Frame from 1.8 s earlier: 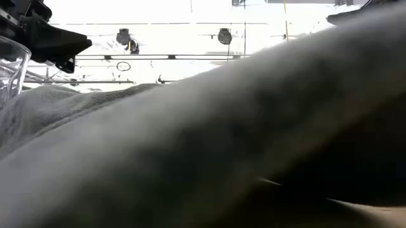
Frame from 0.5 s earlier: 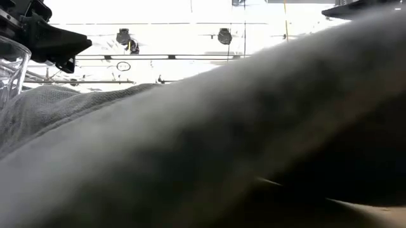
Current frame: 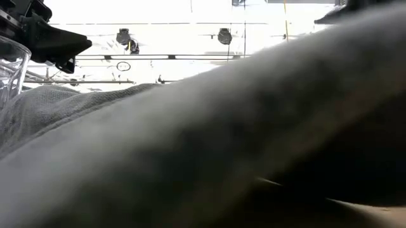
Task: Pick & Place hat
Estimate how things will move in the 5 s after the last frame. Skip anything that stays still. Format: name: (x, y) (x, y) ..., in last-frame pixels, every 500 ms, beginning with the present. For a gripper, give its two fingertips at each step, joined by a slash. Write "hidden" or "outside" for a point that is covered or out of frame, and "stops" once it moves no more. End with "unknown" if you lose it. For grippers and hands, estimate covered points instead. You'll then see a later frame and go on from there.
robot's right gripper: (310, 31)/(302, 56) (350, 80)/(331, 88) (370, 107)/(349, 110) (385, 136)/(359, 133) (398, 139)/(373, 140) (388, 140)/(384, 140) (382, 135)/(382, 135) (352, 85)/(352, 85) (315, 31)/(315, 31) (291, 30)/(291, 30) (307, 35)/(307, 35)

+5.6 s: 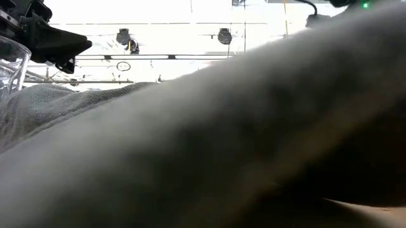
robot's right gripper: (305, 72)/(305, 72) (307, 88)/(307, 88) (310, 97)/(310, 97) (308, 98)/(310, 98) (299, 93)/(307, 91) (278, 68)/(283, 69) (291, 96)/(291, 96) (301, 119)/(301, 119) (309, 126)/(309, 126) (291, 112)/(291, 112) (292, 135)/(292, 135)

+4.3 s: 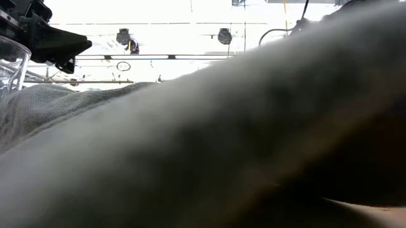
robot's right gripper: (296, 112)/(296, 112) (292, 129)/(292, 129) (288, 116)/(288, 116) (301, 118)/(301, 118) (299, 133)/(299, 133) (283, 91)/(283, 91) (266, 25)/(263, 31) (283, 74)/(265, 89) (295, 118)/(278, 126) (301, 128)/(294, 131) (295, 110)/(295, 110)

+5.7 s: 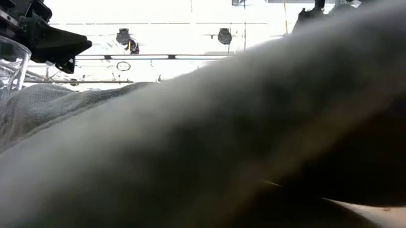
gray cap: hidden hidden hidden hidden hidden hidden hidden (272, 63) (283, 54) (299, 38) (296, 42)
robot's right gripper: (291, 103)/(290, 108) (265, 81)/(267, 92) (262, 105)/(263, 121) (262, 106)/(257, 131) (276, 35)/(259, 73) (266, 45)/(248, 83) (286, 30)/(272, 54) (288, 34)/(287, 35) (281, 38)/(281, 38) outside (276, 12)/(276, 12)

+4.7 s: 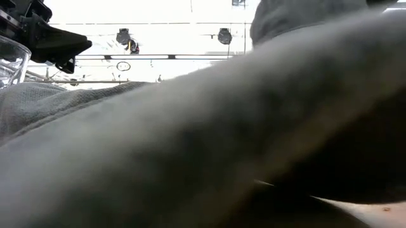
gray cap: (306, 32) (290, 48) (306, 58) (308, 62) hidden hidden hidden hidden hidden hidden hidden
robot's right gripper: outside (275, 16)/(275, 16) (290, 40)/(290, 40) (292, 67)/(292, 67) (306, 80)/(306, 80) (301, 78)/(301, 78) (297, 110)/(297, 110) (298, 116)/(298, 114) (294, 99)/(297, 90) (295, 81)/(302, 79) (314, 100)/(314, 100)

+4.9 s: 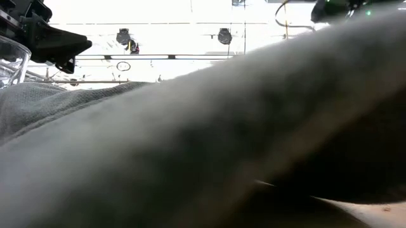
robot's right gripper: (313, 97)/(315, 97) (317, 111)/(317, 111) (315, 127)/(315, 127) (317, 132)/(317, 132) (319, 132)/(319, 132) (304, 107)/(304, 107) (306, 112)/(306, 112) (313, 140)/(313, 140) (297, 113)/(297, 113) (254, 37)/(254, 37) (249, 53)/(231, 64)

